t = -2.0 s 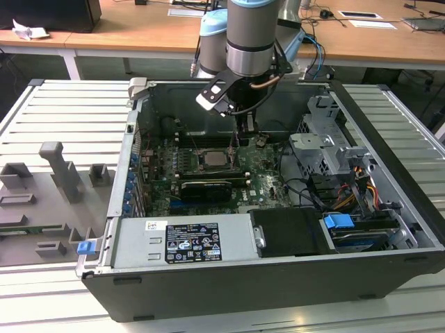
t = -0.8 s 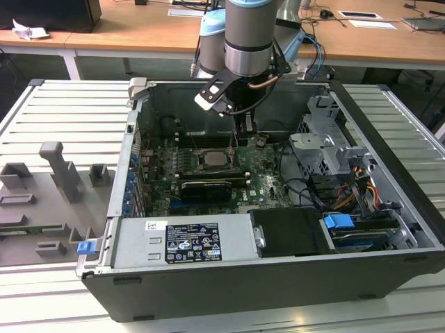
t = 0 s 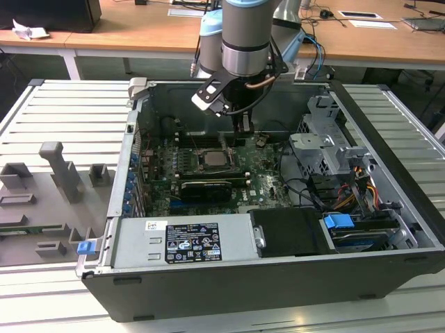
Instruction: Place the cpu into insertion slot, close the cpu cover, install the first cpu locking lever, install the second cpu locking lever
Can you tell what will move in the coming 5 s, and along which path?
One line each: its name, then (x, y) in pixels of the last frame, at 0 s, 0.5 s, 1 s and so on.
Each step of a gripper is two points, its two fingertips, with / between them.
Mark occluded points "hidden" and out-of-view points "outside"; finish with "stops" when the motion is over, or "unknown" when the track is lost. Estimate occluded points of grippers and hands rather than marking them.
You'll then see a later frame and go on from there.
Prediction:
metal cpu socket cover: (226, 148) (223, 151) (220, 155) (217, 158) stops

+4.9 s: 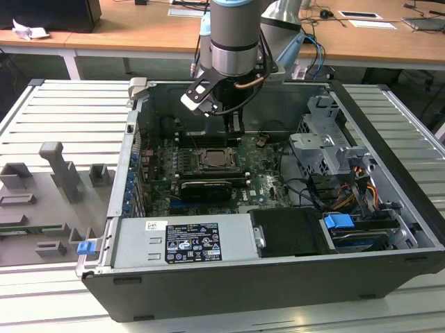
gripper: (230, 149)/(230, 149) (228, 149)/(228, 149) (223, 149)/(223, 149) (219, 149)/(219, 149) (218, 149)/(218, 149) (216, 150)/(216, 149) (216, 149)/(216, 149) (216, 149)/(216, 149) (216, 146)/(216, 146) stops

